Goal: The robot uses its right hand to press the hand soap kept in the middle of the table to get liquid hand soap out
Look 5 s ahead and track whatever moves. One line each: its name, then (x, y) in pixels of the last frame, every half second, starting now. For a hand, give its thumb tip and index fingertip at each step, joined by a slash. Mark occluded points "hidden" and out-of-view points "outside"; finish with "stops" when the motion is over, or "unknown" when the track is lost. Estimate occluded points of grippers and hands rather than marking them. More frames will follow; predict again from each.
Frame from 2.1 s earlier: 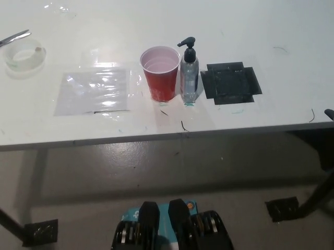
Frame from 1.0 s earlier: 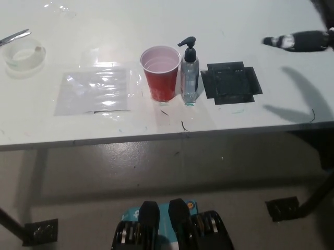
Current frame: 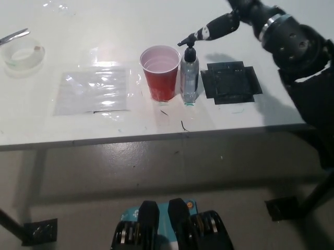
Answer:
right robot hand: (188, 38)/(194, 0) (177, 58)/(177, 0) (181, 77)/(170, 16) (176, 87)/(150, 32) (181, 89)/(153, 36) (182, 90)/(155, 37) (179, 90)/(154, 37) (189, 92)/(159, 43) (195, 92)/(164, 44) (187, 93)/(160, 43) (188, 93)/(160, 43)

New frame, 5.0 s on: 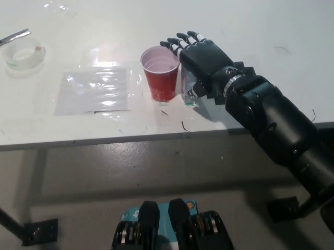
right robot hand: (188, 93)/(160, 43) (184, 94)/(160, 42) (182, 93)/(159, 41) (182, 93)/(159, 41) (182, 92)/(159, 41) (180, 91)/(158, 40) (179, 90)/(156, 39) (176, 90)/(152, 39) (176, 90)/(151, 40) (180, 91)/(155, 40) (182, 85)/(157, 31)

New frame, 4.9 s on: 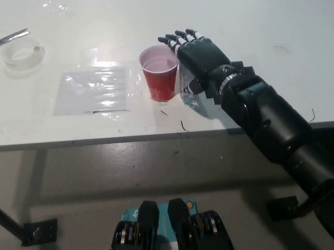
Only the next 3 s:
right robot hand: (184, 91)/(159, 39) (175, 62)/(150, 1) (209, 43)/(205, 0) (260, 72)/(277, 16) (296, 99)/(324, 56) (315, 97)/(329, 89) (329, 88)/(333, 78)

